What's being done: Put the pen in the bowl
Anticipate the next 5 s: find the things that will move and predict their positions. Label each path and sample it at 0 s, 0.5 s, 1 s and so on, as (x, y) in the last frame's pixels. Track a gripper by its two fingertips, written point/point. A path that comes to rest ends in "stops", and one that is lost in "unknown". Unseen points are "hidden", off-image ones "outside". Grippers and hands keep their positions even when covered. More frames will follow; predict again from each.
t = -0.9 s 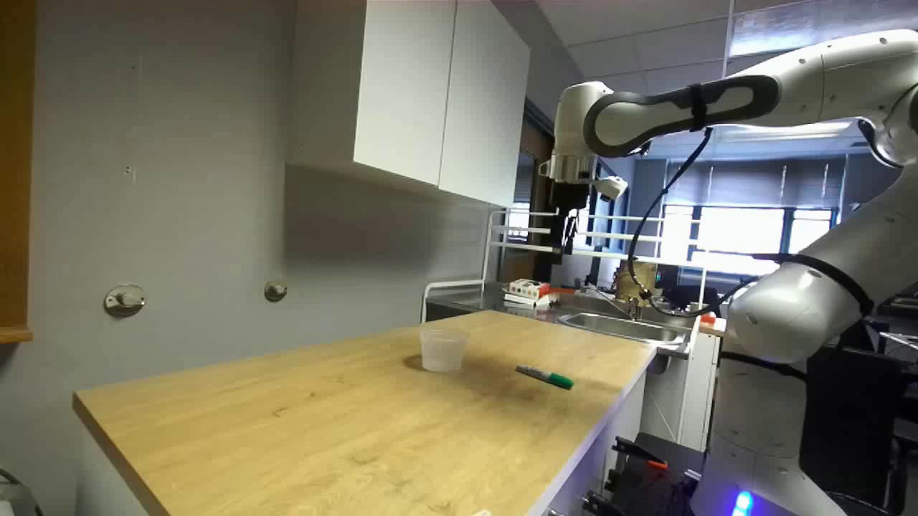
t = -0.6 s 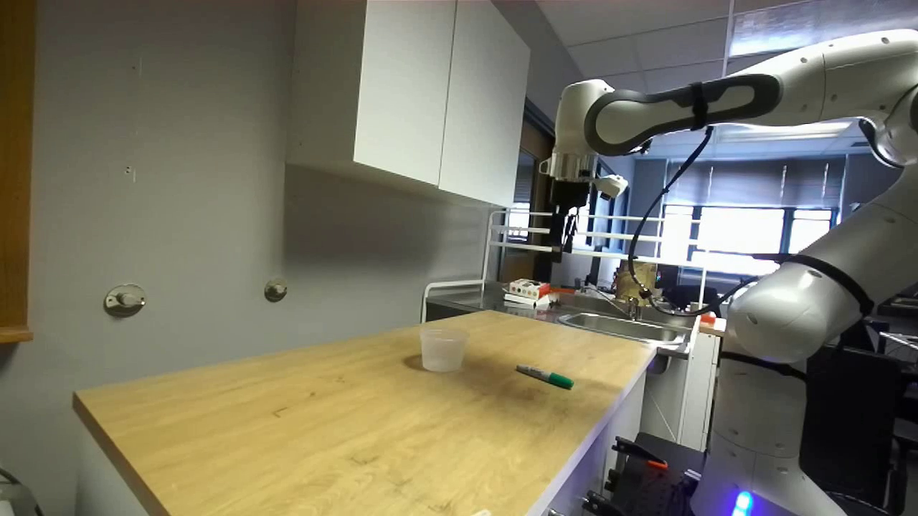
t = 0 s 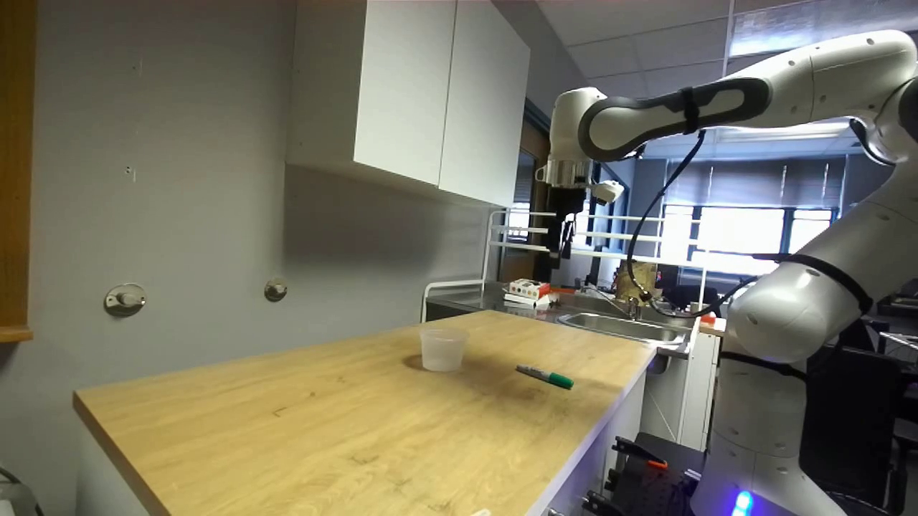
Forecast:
green-capped marker pen: (545, 377) (545, 377) (545, 377) (545, 377) (545, 377) (545, 377) (545, 377) (538, 367) (521, 318) (480, 276) (450, 282)
gripper: (564, 258)/(553, 267) (551, 296)/(538, 303) (553, 330)/(535, 332) (555, 348)/(535, 350) (552, 360)/(532, 363) (547, 366)/(527, 370) (541, 371)/(530, 373) (530, 364)/(526, 364) (513, 310)/(508, 311) (477, 260)/(472, 260) (448, 268)/(442, 268)

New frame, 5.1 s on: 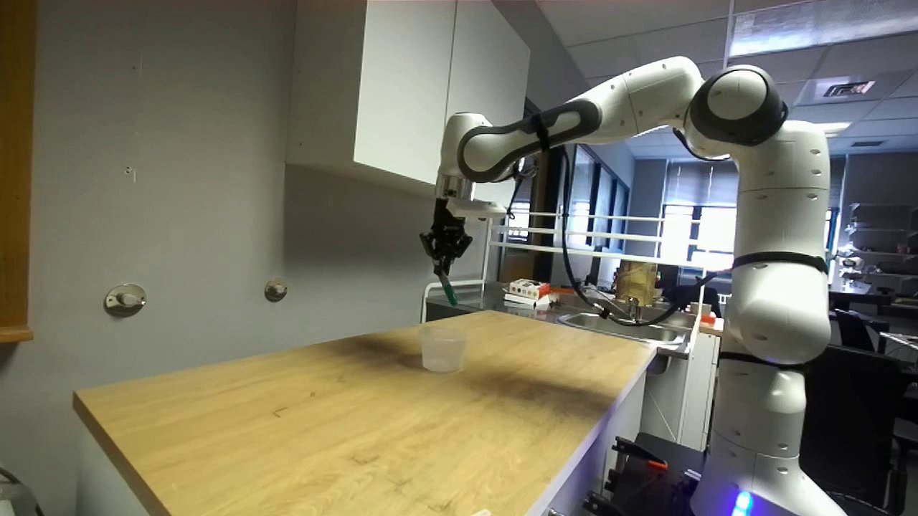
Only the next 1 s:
green-capped marker pen: (446, 284) (435, 311) (437, 338)
gripper: (445, 272)/(439, 272) (432, 297)/(426, 298) (438, 304)/(421, 308)

